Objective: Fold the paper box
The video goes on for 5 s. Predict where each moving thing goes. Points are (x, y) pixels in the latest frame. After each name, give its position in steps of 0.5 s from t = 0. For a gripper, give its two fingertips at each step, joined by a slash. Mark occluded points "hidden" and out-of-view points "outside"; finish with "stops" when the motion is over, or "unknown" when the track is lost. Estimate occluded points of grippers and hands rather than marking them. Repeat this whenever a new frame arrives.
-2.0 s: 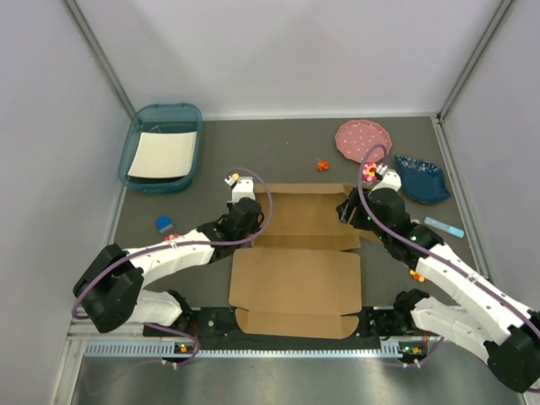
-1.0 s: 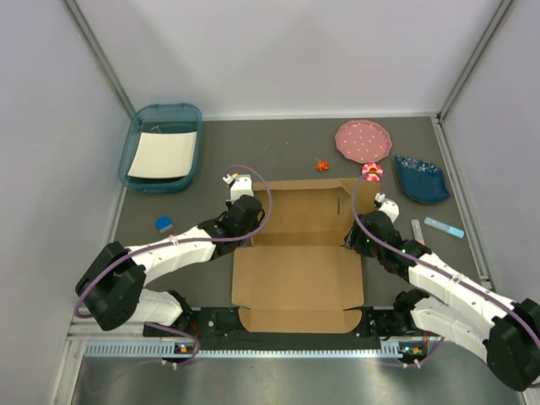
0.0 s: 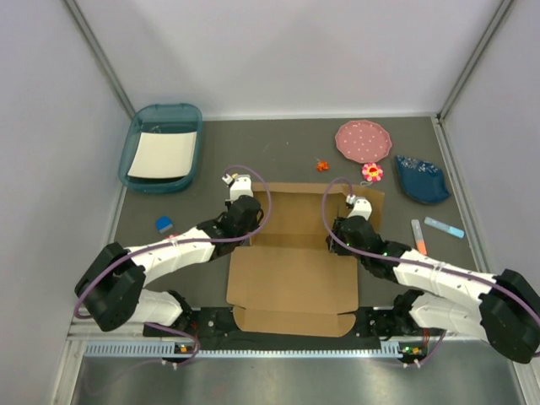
robot's right gripper: (328, 238)/(336, 238) (351, 206)/(370, 208) (399, 193)/(404, 197) (364, 199)/(370, 202) (351, 208)/(356, 210) (341, 210)/(351, 211) (342, 207)/(352, 206) (336, 212)/(347, 211) (329, 208)/(342, 207) (338, 200)/(339, 200) (333, 208)/(340, 207)

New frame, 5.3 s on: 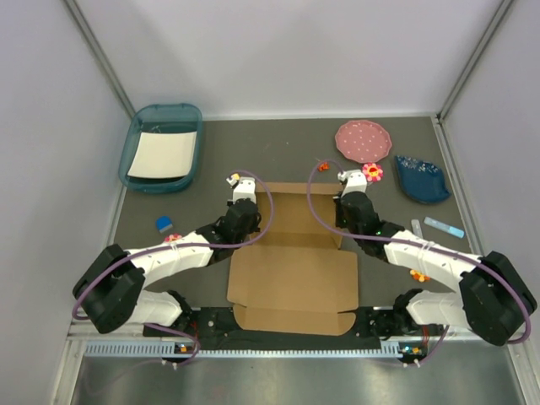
brown cardboard box: (294, 260) (293, 261) (294, 262) (294, 258) (299, 245) (300, 240) (301, 238) (303, 239) stops
robot's left gripper: (253, 213)/(253, 213) (252, 213)/(252, 213) (252, 213)/(252, 213) (252, 212)/(252, 212) (254, 203)/(254, 203) (252, 201)/(252, 201) (253, 198)/(253, 198) (261, 195)/(261, 195) (265, 195)/(265, 195) (258, 195)/(269, 196) (251, 204)/(267, 206)
robot's right gripper: (338, 208)/(338, 208) (334, 219)/(343, 217) (340, 220)/(340, 220) (340, 217)/(340, 217) (339, 208)/(342, 208) (335, 216)/(353, 215) (347, 207)/(369, 207) (353, 185)/(371, 192) (342, 176)/(358, 181) (344, 185)/(358, 190) (345, 185)/(360, 189)

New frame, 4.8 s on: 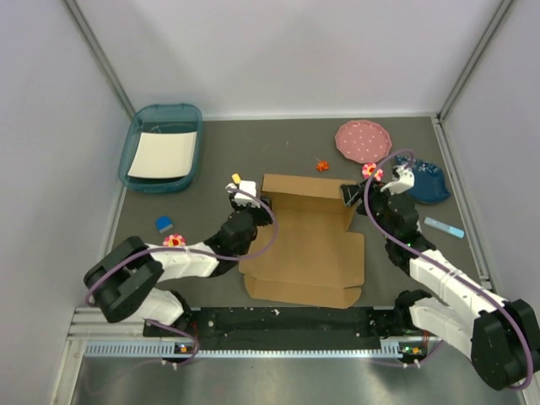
robot's left gripper: (254, 196)/(270, 198) (253, 215)/(268, 219) (242, 191)/(262, 194) (263, 178)/(275, 178) (263, 180)/(272, 180) (265, 178)/(272, 178) (266, 183)/(271, 183) (265, 185)/(270, 185) (263, 187)/(268, 187) (266, 184)/(272, 183) (264, 184)/(271, 182)
robot's right gripper: (344, 185)/(359, 189) (344, 184)/(359, 188) (344, 184)/(359, 188) (344, 184)/(359, 188) (345, 185)/(359, 188) (346, 188)/(359, 191) (347, 191)/(358, 195) (347, 191)/(356, 197) (346, 194)/(357, 203) (350, 194)/(364, 203) (352, 196)/(367, 204)

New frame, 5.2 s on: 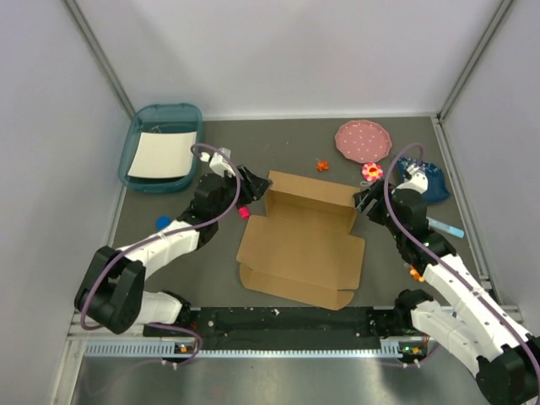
brown cardboard box: (304, 240) (304, 240) (304, 240) (304, 240) (304, 240) (305, 240) (303, 236) (300, 203) (299, 151) (312, 175) (298, 181)
robot's left gripper: (258, 183)/(269, 181) (239, 175)/(255, 170) (211, 195)/(226, 191) (195, 212)/(210, 204) (189, 218)/(205, 207) (187, 218)/(203, 207) (185, 218)/(201, 206) (166, 193)/(183, 180) (201, 181)/(217, 178) (233, 191)/(245, 194) (234, 197)/(246, 198)
robot's right gripper: (356, 195)/(374, 203) (365, 174)/(387, 180) (306, 196)/(326, 179) (303, 206)/(311, 187) (309, 196)/(313, 182) (311, 190)/(312, 185) (316, 181)/(316, 181) (351, 145)/(351, 145) (372, 180)/(372, 180) (351, 237)/(351, 237) (329, 240)/(329, 241)

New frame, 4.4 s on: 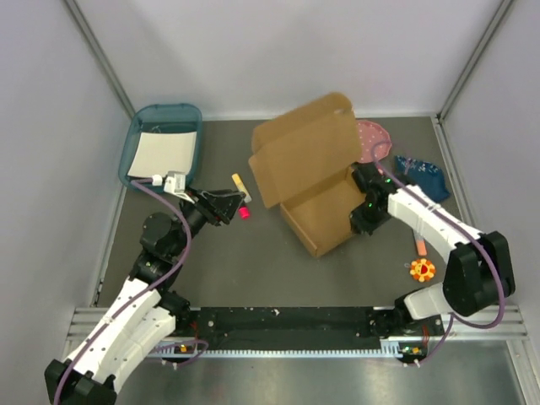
brown cardboard box: (314, 174) (299, 181) stops
light blue highlighter: hidden hidden hidden (444, 227) (444, 227) (444, 227) (444, 227) (444, 228) (442, 229) (437, 223) (395, 202)
robot's left gripper: (231, 190)/(243, 192) (234, 197)/(246, 199) (232, 200)/(244, 200) (230, 202)/(243, 202) (232, 212)/(245, 210) (236, 217)/(248, 215) (238, 219)/(250, 218) (239, 220)/(251, 218) (243, 224)/(255, 223) (246, 223)/(258, 222) (244, 218)/(256, 216)
robot's right gripper: (354, 231)/(354, 231) (331, 241)/(331, 241) (326, 232)/(335, 244) (380, 191)/(402, 204) (438, 204)/(450, 223) (460, 223)/(467, 238) (451, 225)/(459, 240) (447, 225)/(455, 243) (448, 223)/(453, 232) (435, 226)/(437, 231) (405, 195)/(410, 200)

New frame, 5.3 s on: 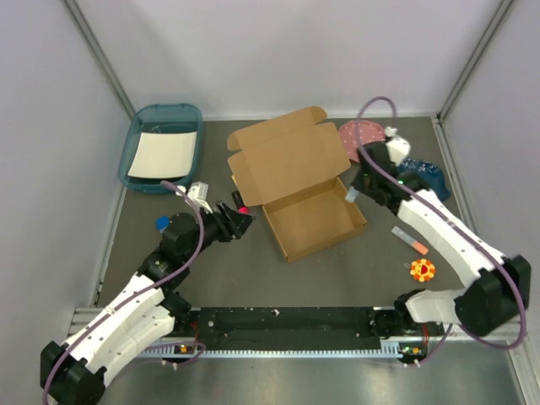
brown cardboard box: (296, 181) (296, 181) (296, 181) (296, 181) (296, 183) (296, 184) (296, 184) (296, 184) (296, 184) (298, 189) (300, 197)
light blue highlighter: (355, 187) (326, 211) (339, 218) (339, 218) (330, 226) (322, 234) (321, 235) (321, 235) (321, 235) (324, 239) (322, 250)
robot's left gripper: (242, 217)/(254, 215) (235, 220)/(248, 218) (229, 219)/(244, 216) (214, 212)/(230, 208) (210, 208)/(227, 201) (203, 180)/(219, 171) (225, 135)/(240, 131) (232, 137)/(243, 135) (239, 139)/(246, 138) (247, 144)/(247, 144) (253, 148)/(253, 148)
robot's right gripper: (358, 179)/(363, 182) (320, 199)/(331, 202) (328, 181)/(345, 184) (371, 206)/(380, 210) (358, 222)/(364, 225) (342, 227)/(349, 230) (352, 206)/(365, 211) (349, 205)/(363, 210) (348, 202)/(362, 207) (351, 195)/(365, 200) (365, 148)/(382, 153)

